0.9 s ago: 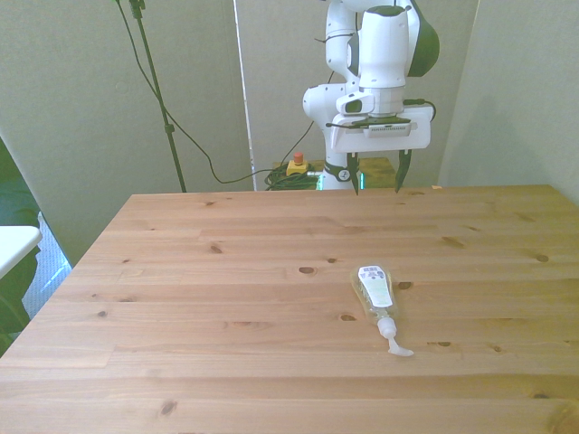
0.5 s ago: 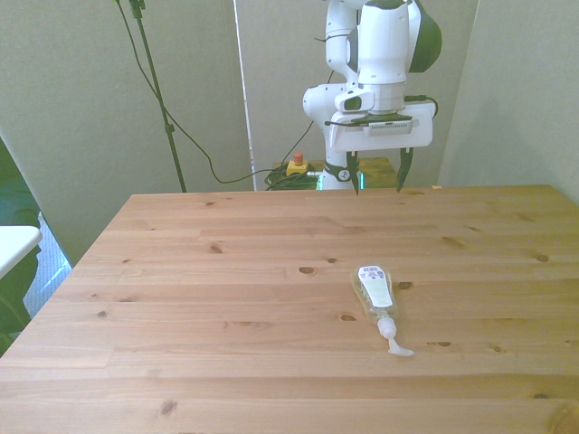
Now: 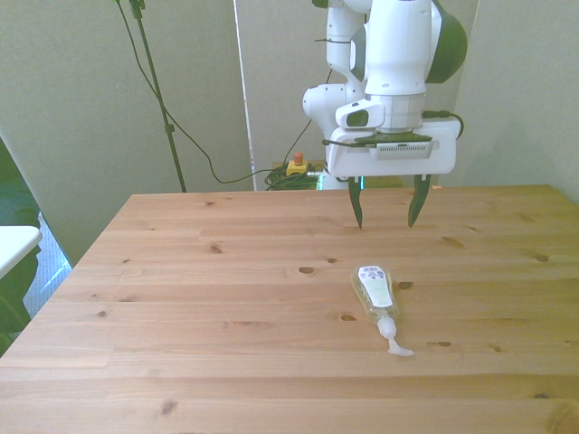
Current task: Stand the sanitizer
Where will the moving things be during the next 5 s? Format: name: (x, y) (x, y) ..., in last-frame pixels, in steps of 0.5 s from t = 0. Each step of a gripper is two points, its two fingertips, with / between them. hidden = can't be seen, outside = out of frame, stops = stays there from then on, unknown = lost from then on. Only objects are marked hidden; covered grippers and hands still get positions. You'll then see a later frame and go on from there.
clear sanitizer pump bottle: (378, 302) (378, 302) (378, 302) (378, 302) (378, 302) (383, 304) (394, 309) (395, 313) (392, 314) (391, 307) (390, 305)
robot gripper: (360, 229)/(410, 228) (364, 281)/(417, 283) (367, 333)/(424, 337) (362, 340)/(413, 345) (362, 346)/(402, 348) (372, 346)/(398, 346) (384, 342)/(405, 342) (390, 302)/(409, 307) (386, 288)/(404, 291) (386, 279)/(403, 283) (380, 276)/(417, 285)

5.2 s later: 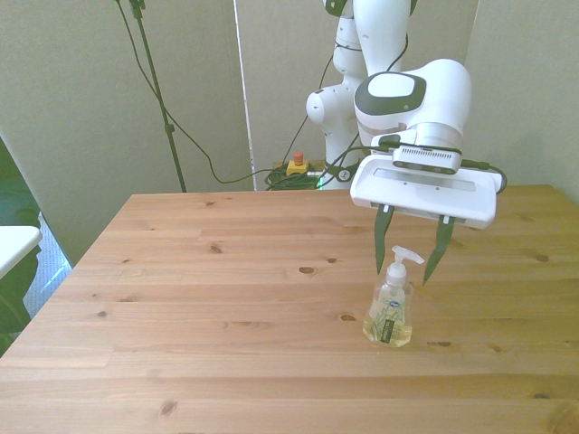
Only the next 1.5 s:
robot gripper: (378, 275)/(422, 286) (394, 270)/(455, 280) (408, 259)/(472, 264) (407, 244)/(468, 246)

